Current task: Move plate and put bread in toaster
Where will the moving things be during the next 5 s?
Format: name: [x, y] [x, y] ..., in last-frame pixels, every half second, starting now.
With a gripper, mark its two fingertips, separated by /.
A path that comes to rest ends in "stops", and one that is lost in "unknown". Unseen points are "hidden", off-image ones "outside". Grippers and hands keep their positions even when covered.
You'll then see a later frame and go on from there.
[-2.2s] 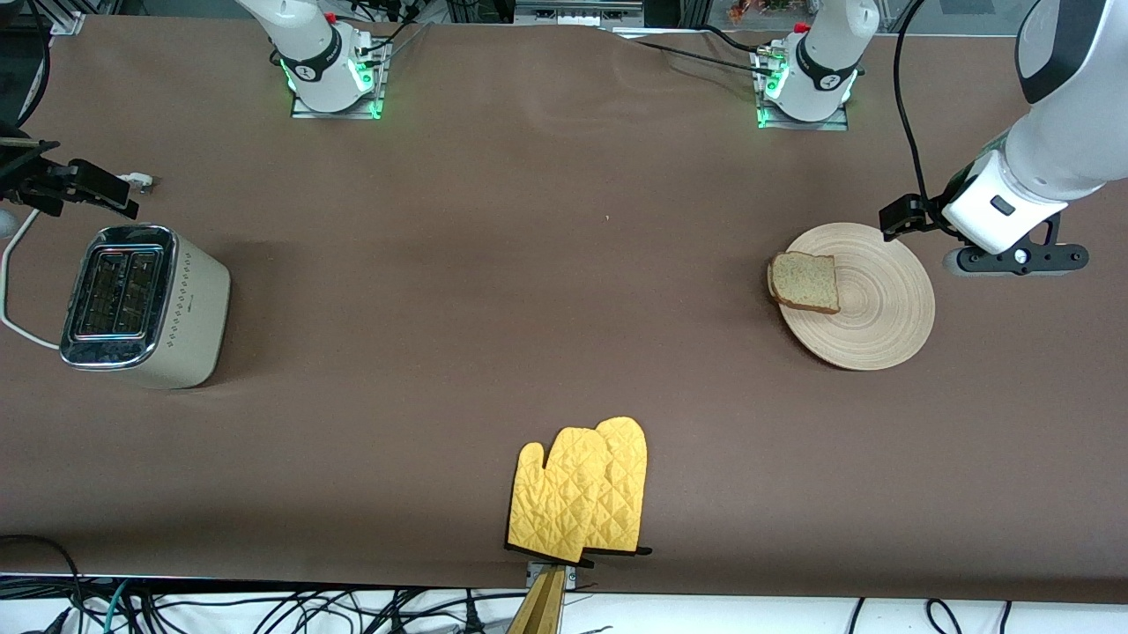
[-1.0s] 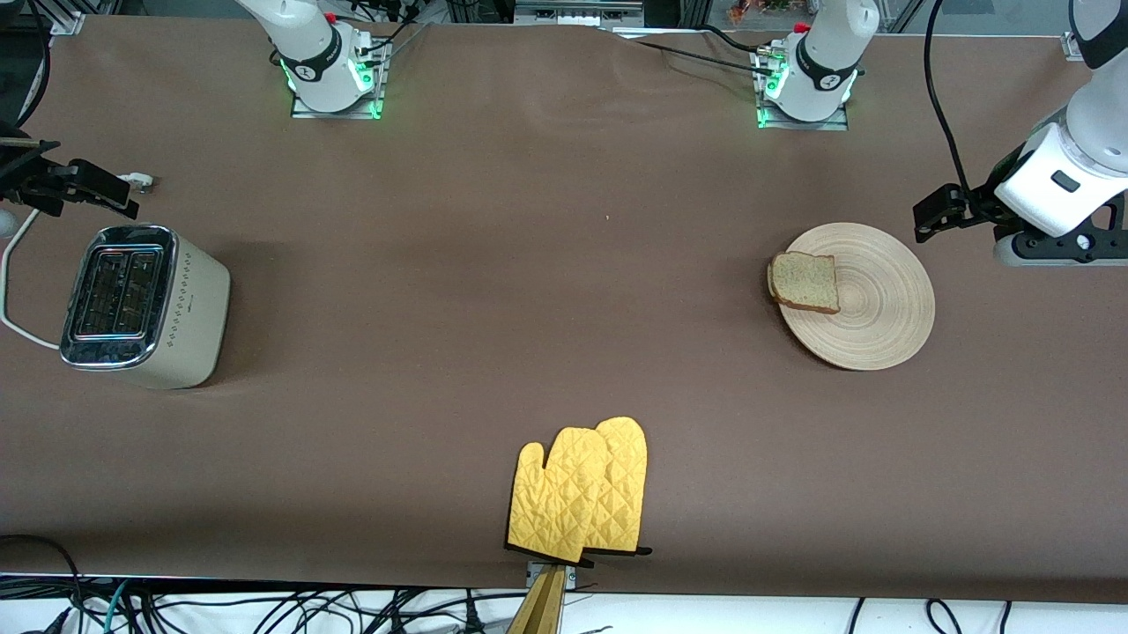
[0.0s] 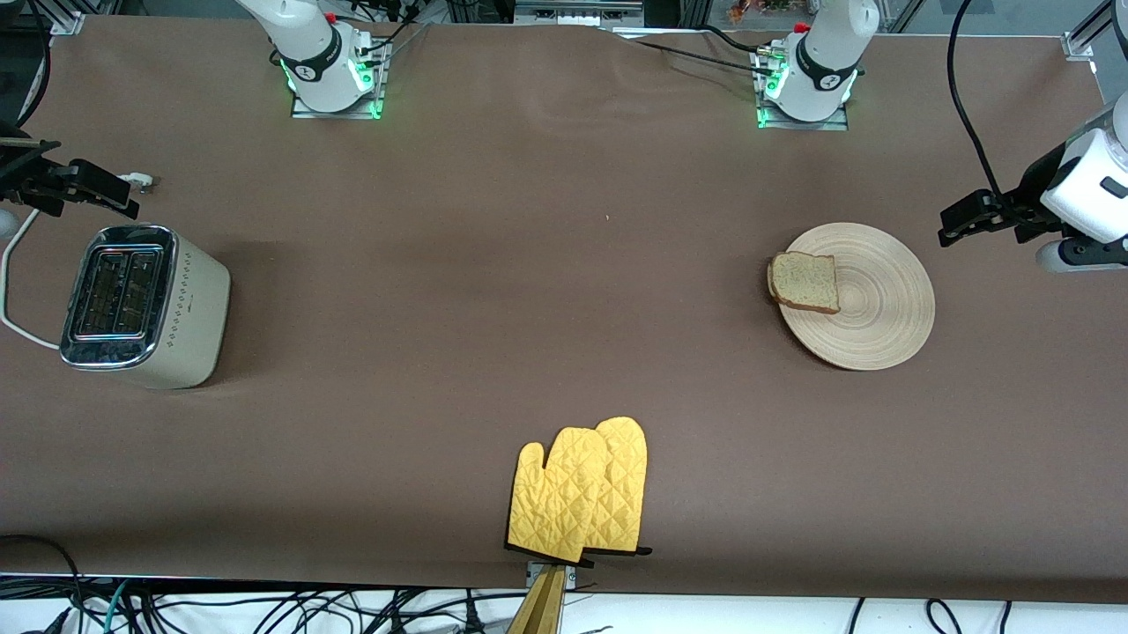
robot's left gripper: [944, 239]/[1013, 235] [942, 239]/[1011, 235] [941, 239]/[1011, 235] [941, 239]/[1011, 235] [941, 239]/[1011, 235] [939, 238]/[1008, 234] [930, 228]/[999, 226] [941, 243]/[1005, 239] [992, 258]/[1041, 261] [972, 280]/[1001, 292] [945, 287]/[963, 294]

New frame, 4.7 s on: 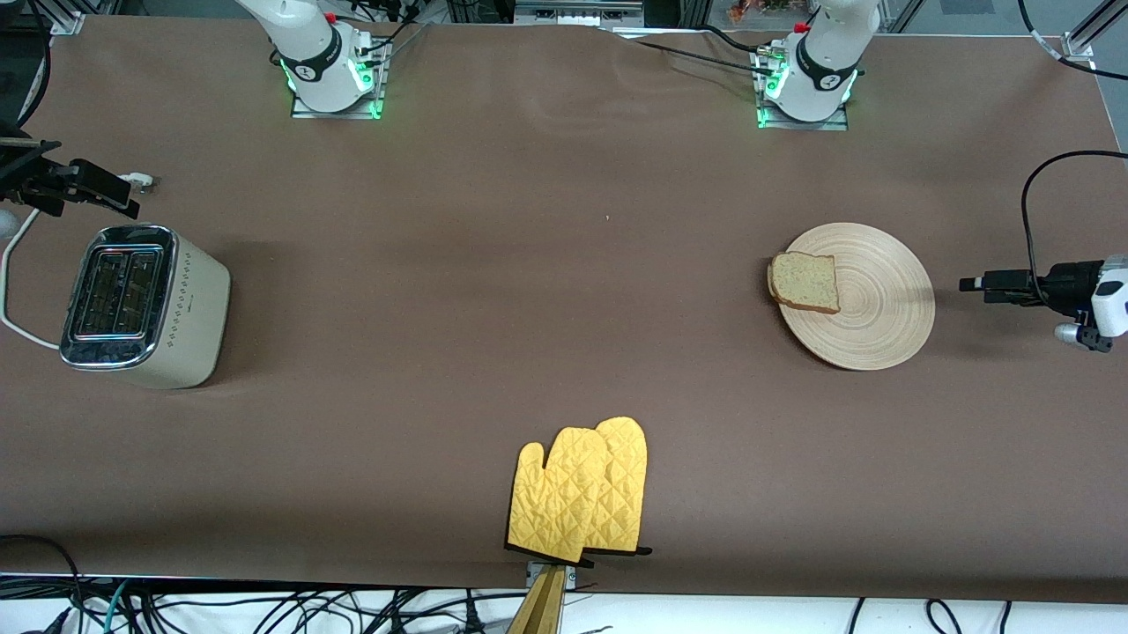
round wooden plate: [857, 296] [857, 296] [857, 296] [857, 296] [851, 295] [843, 295] [827, 297] [785, 307] [697, 311] [595, 310] [533, 308]
slice of bread: [804, 282] [804, 282] [804, 282] [804, 282] [797, 283] [786, 284] [769, 288] [730, 295] [643, 295] [540, 296] [481, 299]
robot's left gripper: [962, 285]/[985, 295] [936, 291]/[952, 297] [924, 296]/[937, 301] [909, 304]/[920, 307] [897, 301]/[900, 305] [895, 298]/[897, 301] [874, 300]/[874, 303] [836, 311]/[836, 313] [752, 318]/[753, 321] [641, 319]/[642, 322] [580, 311]/[583, 313]

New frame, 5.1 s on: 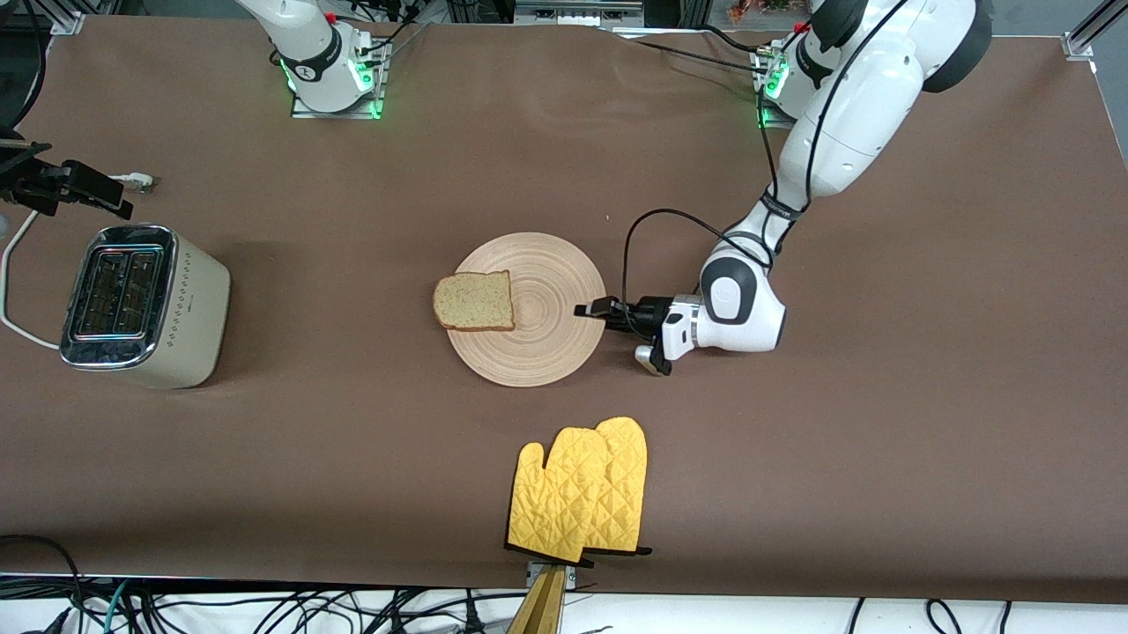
round wooden plate: [525, 308] [524, 308] [522, 308] [522, 308] [522, 308] [524, 308] [518, 310] [506, 312] [497, 313] stops
slice of bread: [474, 299] [474, 299] [474, 299] [474, 299] [474, 299] [476, 299] [473, 303] [466, 308] [452, 315] [382, 315] [190, 276]
robot's left gripper: [576, 310]/[579, 312] [571, 308]/[575, 312] [589, 319]/[604, 330] [669, 324]/[685, 344] [783, 299]/[810, 332] [894, 260]/[938, 297] [973, 231]/[1030, 258] [970, 194]/[1035, 197] [951, 198]/[1016, 194] stops
robot's right gripper: [58, 210]/[126, 213] [75, 218]/[141, 221] [182, 251]/[236, 247] [349, 289]/[386, 287] [420, 305]/[451, 302] [444, 303]/[453, 301] [426, 299]/[428, 298] [425, 311]/[427, 311] [424, 319]/[427, 318] [353, 316]/[356, 315] [165, 275]/[169, 275]

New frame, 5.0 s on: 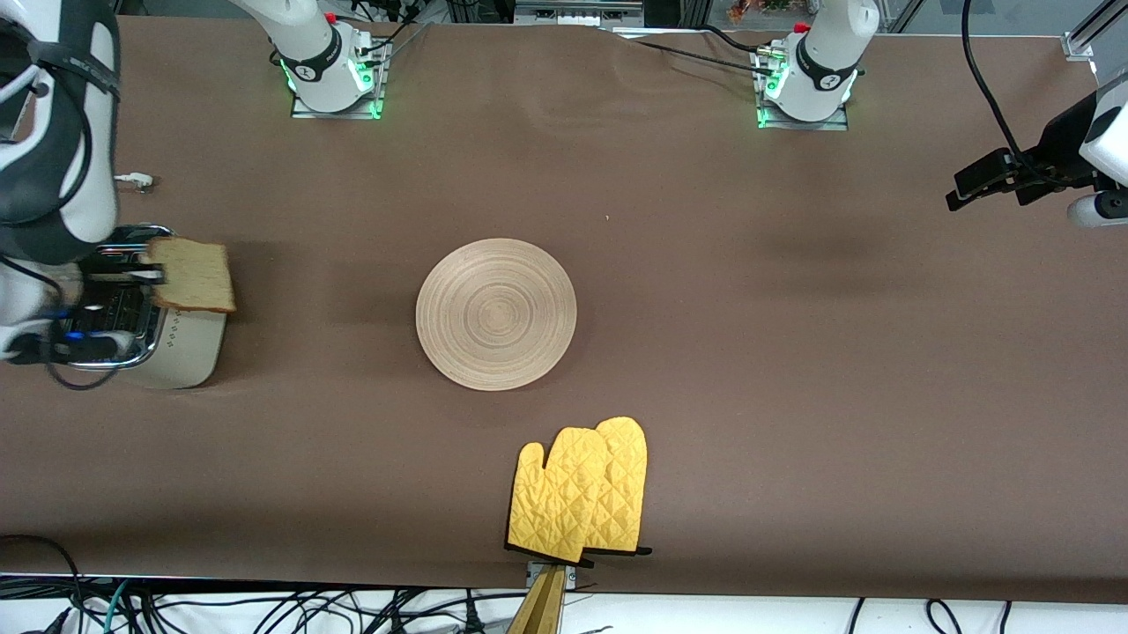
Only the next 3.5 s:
slice of bread: [190, 276] [86, 270] [84, 288] [101, 287] [107, 291] [125, 294] stops
robot's right gripper: [165, 275]/[169, 275] [40, 260]/[45, 260] [46, 285]/[52, 286] [68, 284]/[73, 284] [76, 287]/[81, 287] [54, 293]/[107, 295] [68, 291]/[137, 278] [90, 257]/[154, 249]

